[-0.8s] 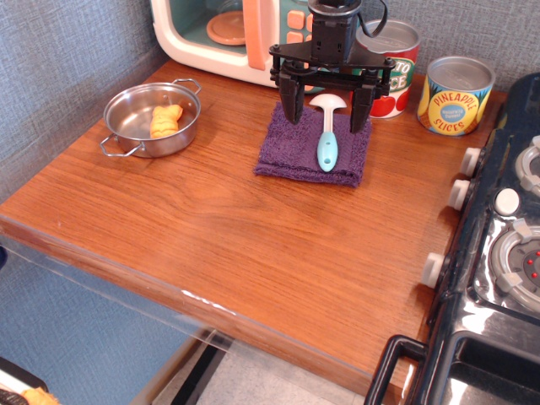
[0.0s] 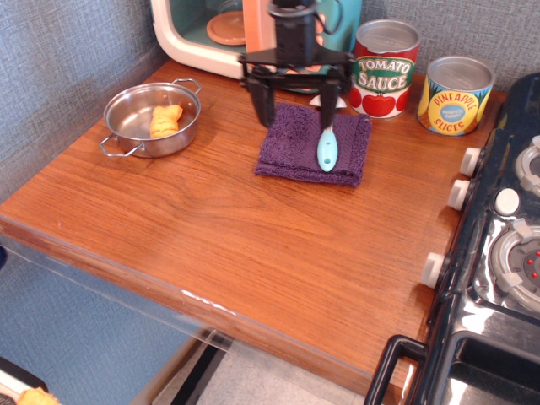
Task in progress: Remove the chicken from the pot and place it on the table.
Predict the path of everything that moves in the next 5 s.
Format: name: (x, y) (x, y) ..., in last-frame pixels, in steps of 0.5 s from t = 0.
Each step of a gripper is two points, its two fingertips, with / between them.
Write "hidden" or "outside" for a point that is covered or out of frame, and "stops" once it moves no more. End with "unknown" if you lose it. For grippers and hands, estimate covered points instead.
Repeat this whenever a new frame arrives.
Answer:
orange toy chicken: (165, 121) (165, 121) (165, 121) (165, 121) (166, 116) (167, 110) (165, 89) (147, 151) (149, 183) (156, 196) (158, 196)
black robot gripper: (267, 127)/(326, 131) (198, 96)/(254, 96) (147, 97)/(201, 93) (133, 117)/(184, 110) (139, 117)/(183, 112) (146, 110)/(182, 107) (149, 90)/(180, 88) (135, 147)/(166, 150) (138, 178)/(167, 183) (138, 189)/(178, 198) (135, 175)/(184, 187)

